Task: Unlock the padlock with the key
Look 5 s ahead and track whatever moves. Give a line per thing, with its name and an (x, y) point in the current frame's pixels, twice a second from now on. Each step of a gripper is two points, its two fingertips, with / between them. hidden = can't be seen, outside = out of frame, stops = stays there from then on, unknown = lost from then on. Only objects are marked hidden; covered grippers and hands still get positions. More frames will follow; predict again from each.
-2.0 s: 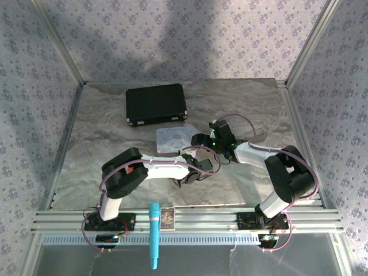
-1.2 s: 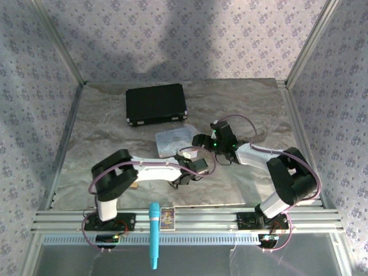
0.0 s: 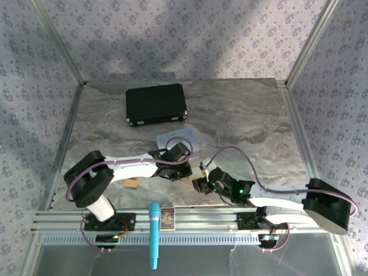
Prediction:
pale blue and pink tin box: (178, 144) (178, 144) (178, 143) (178, 142) (179, 142) (175, 144) (171, 145) (168, 143) stops
robot's left gripper: (187, 174)/(189, 174) (190, 174)/(191, 173) (190, 171)/(191, 170) (190, 169)/(191, 168) (191, 168)/(192, 167) (186, 173)/(187, 172) (174, 175)/(176, 174) (164, 174)/(169, 173) (162, 174)/(168, 174) (165, 174)/(171, 175) (168, 174)/(176, 176)
robot's right gripper: (194, 179)/(203, 174) (188, 178)/(194, 174) (191, 173)/(193, 172) (192, 172)/(194, 171) (193, 171)/(197, 171) (204, 166)/(210, 167) (201, 150)/(214, 152) (190, 140)/(203, 141) (189, 142)/(202, 143) (189, 142)/(202, 142) (191, 143)/(204, 144)

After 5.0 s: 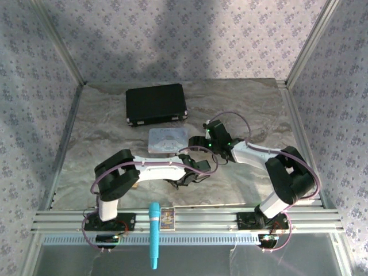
brass padlock: hidden hidden (169, 170) hidden hidden (170, 169) (178, 169) (180, 169) (180, 168) (180, 167) (181, 165)
robot's left gripper: (168, 174)/(176, 176) (146, 157)/(168, 155) (135, 166)/(155, 159) (132, 171)/(151, 163) (133, 171)/(151, 163) (133, 159)/(154, 157) (151, 139)/(169, 149) (160, 143)/(171, 153) (159, 142)/(172, 155) (162, 152)/(170, 162) (161, 151)/(167, 158)
robot's right gripper: (191, 143)/(204, 144) (193, 141)/(211, 141) (171, 164)/(185, 160) (167, 170)/(178, 167) (167, 172)/(174, 170) (172, 170)/(175, 170) (181, 169)/(182, 169) (182, 169)/(183, 169) (181, 168)/(182, 168) (181, 167)/(182, 167) (181, 164)/(181, 164)

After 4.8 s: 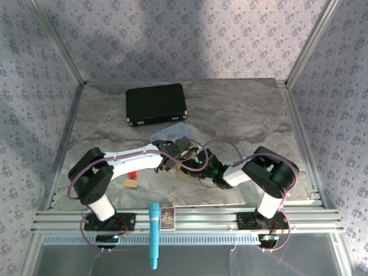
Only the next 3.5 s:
brass padlock: (179, 167) (184, 162) (189, 157) (194, 157) (197, 160) (201, 164) stops
robot's left gripper: (161, 151)/(167, 159) (161, 150)/(167, 158) (161, 150)/(167, 158) (159, 149)/(168, 159) (147, 147)/(163, 158) (135, 146)/(156, 152) (100, 129)/(123, 125) (88, 142)/(108, 135)
robot's right gripper: (181, 166)/(181, 166) (181, 161)/(181, 161) (185, 155)/(186, 155) (191, 161)/(191, 161) (201, 165)/(206, 167) (206, 163)/(224, 164) (234, 130)/(256, 131) (252, 132)/(273, 136)

